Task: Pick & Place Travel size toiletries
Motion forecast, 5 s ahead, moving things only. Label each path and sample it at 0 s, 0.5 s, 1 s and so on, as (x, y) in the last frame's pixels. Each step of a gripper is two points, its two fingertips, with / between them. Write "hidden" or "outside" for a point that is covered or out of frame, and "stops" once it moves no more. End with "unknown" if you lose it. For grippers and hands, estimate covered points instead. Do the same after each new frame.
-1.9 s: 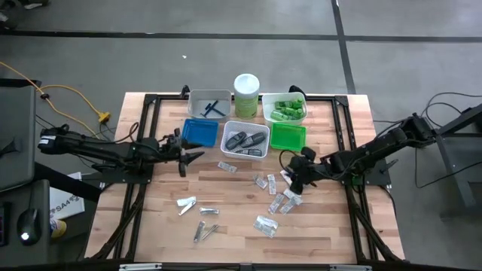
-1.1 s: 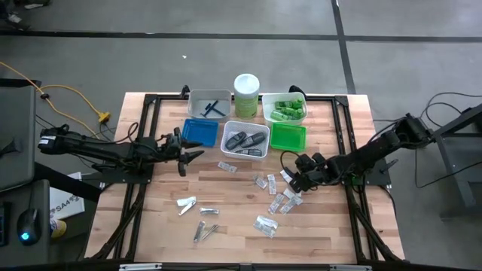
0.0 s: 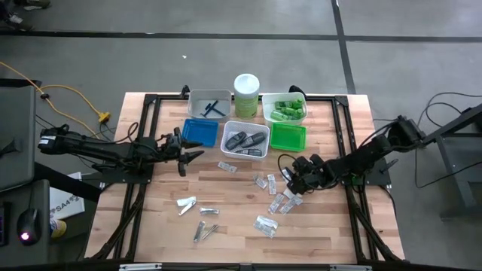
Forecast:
dark blue razor: (290, 177) (290, 177) (289, 170) (270, 160) (251, 156) (233, 156) (228, 155) (228, 152) (227, 146) (225, 132) (222, 118)
robot's left gripper: (203, 144)/(204, 151) (203, 144)/(204, 151) (203, 144)/(204, 151) (203, 144)/(204, 150) (207, 146)/(209, 153) (223, 149)/(224, 161) (235, 150)/(235, 163) (238, 148)/(238, 161) (238, 154)/(238, 156) (237, 153)/(238, 155) (228, 124)/(229, 125)
robot's right gripper: (293, 172)/(298, 167) (294, 172)/(296, 170) (293, 170)/(293, 170) (276, 163)/(276, 162) (255, 159)/(255, 158) (237, 160)/(237, 159) (234, 158)/(234, 157) (230, 156)/(230, 155) (230, 155)/(230, 154) (230, 154)/(231, 145) (240, 149)/(245, 135)

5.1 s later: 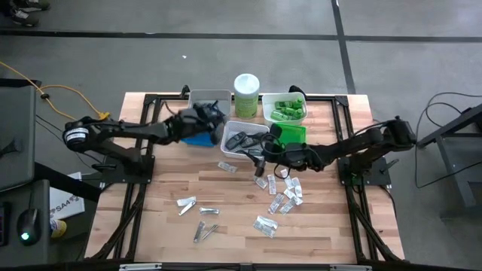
dark blue razor: (221, 115) (220, 112) (219, 108) (219, 106) stops
robot's left gripper: (224, 117)/(225, 118) (207, 103)/(208, 104) (205, 105)/(208, 107) (205, 98)/(210, 104) (206, 118)/(209, 124) (194, 151)/(197, 157) (184, 171)/(188, 178) (181, 193)/(182, 201) (177, 198)/(176, 207) (179, 198)/(175, 206) (184, 201)/(178, 208)
robot's right gripper: (242, 150)/(247, 136) (250, 150)/(257, 138) (259, 154)/(265, 143) (265, 153)/(272, 142) (277, 159)/(283, 148) (283, 162)/(290, 150) (288, 167)/(294, 156) stops

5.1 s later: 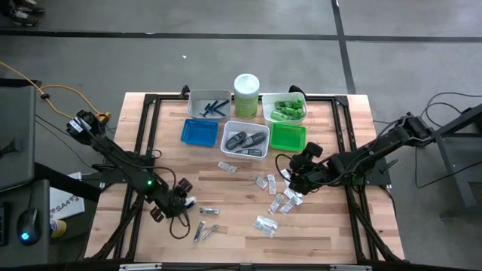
small white tube: (186, 201) (186, 201) (186, 201) (185, 203) (195, 183) hidden hidden hidden hidden (203, 140) (203, 140)
robot's left gripper: (186, 203)/(180, 209) (184, 201)/(178, 207) (184, 201)/(177, 207) (181, 204)/(179, 206) (193, 191)/(193, 191) (203, 146)/(203, 146) (206, 136)/(207, 137) (202, 131)/(207, 135) (196, 134)/(203, 140) (198, 142)/(205, 148) (198, 143)/(205, 149)
robot's right gripper: (288, 168)/(293, 156) (287, 168)/(293, 156) (287, 168)/(293, 156) (287, 168)/(293, 156) (287, 168)/(293, 156) (285, 167)/(291, 155) (285, 166)/(291, 154) (285, 169)/(291, 157) (296, 181)/(299, 168) (297, 185)/(297, 173) (297, 185)/(296, 175)

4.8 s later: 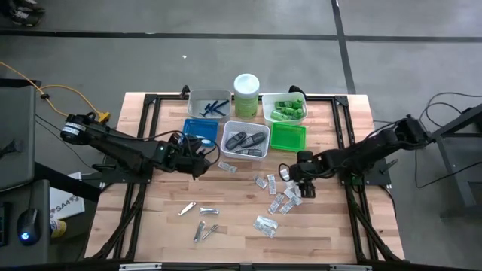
small white tube: (297, 187) (291, 178) (285, 170) (279, 161) (257, 156) (250, 151) (246, 154) (245, 154) hidden hidden hidden
robot's left gripper: (198, 143)/(205, 149) (198, 143)/(205, 149) (198, 144)/(205, 149) (213, 144)/(219, 151) (238, 148)/(242, 157) (242, 148)/(247, 164) (242, 150)/(246, 161) (245, 157)/(245, 158) (242, 156)/(242, 156) (220, 141)/(220, 141) (201, 135)/(201, 135)
robot's right gripper: (297, 184)/(296, 173) (296, 184)/(295, 177) (296, 180)/(296, 180) (276, 162)/(276, 161) (259, 154)/(259, 154) (253, 151)/(253, 151) (251, 154)/(251, 154) (251, 154)/(251, 154) (250, 157)/(252, 151) (255, 155)/(261, 142) (256, 156)/(262, 143)

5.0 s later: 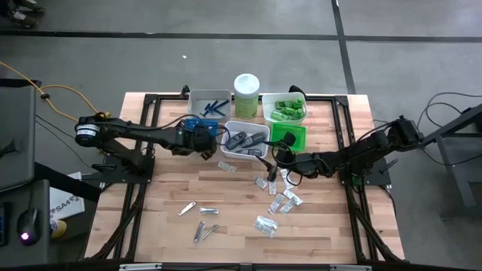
small white tube: (286, 179) (286, 179) (286, 179) (286, 179) hidden hidden (274, 169) (263, 164) (255, 160) (249, 159) (246, 157)
robot's left gripper: (201, 135)/(201, 135) (198, 134)/(200, 136) (198, 132)/(202, 136) (202, 138)/(206, 142) (202, 138)/(206, 143) (202, 139)/(206, 143) (207, 139)/(210, 143) (231, 145)/(234, 150) (247, 149)/(250, 162) (250, 151)/(252, 164) (250, 153)/(252, 163)
robot's right gripper: (256, 156)/(262, 143) (257, 158)/(264, 145) (271, 166)/(275, 153) (285, 184)/(285, 171) (288, 185)/(286, 174) (287, 179)/(287, 177) (280, 176)/(280, 175) (263, 167)/(263, 167) (259, 161)/(259, 161) (253, 159)/(253, 159) (250, 157)/(250, 157)

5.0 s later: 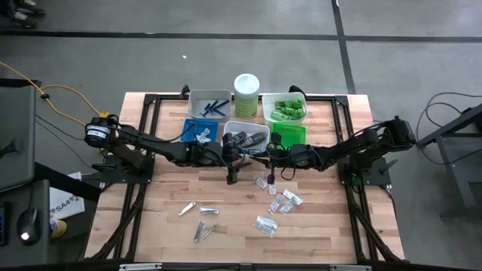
small white tube: (246, 157) (246, 157) (235, 149) hidden hidden hidden hidden hidden hidden hidden hidden
robot's left gripper: (250, 153)/(252, 163) (251, 157)/(251, 158) (240, 149)/(240, 149) (209, 133)/(209, 133) (202, 133)/(203, 134) (199, 130)/(204, 136) (201, 133)/(206, 138) stops
robot's right gripper: (250, 157)/(250, 157) (250, 157)/(250, 157) (251, 156)/(253, 146) (251, 157)/(255, 145) (251, 157)/(255, 145) (262, 160)/(265, 149) (277, 178)/(278, 167) (296, 204)/(292, 194) (304, 208)/(300, 199) (303, 205)/(299, 197) (301, 203)/(299, 198)

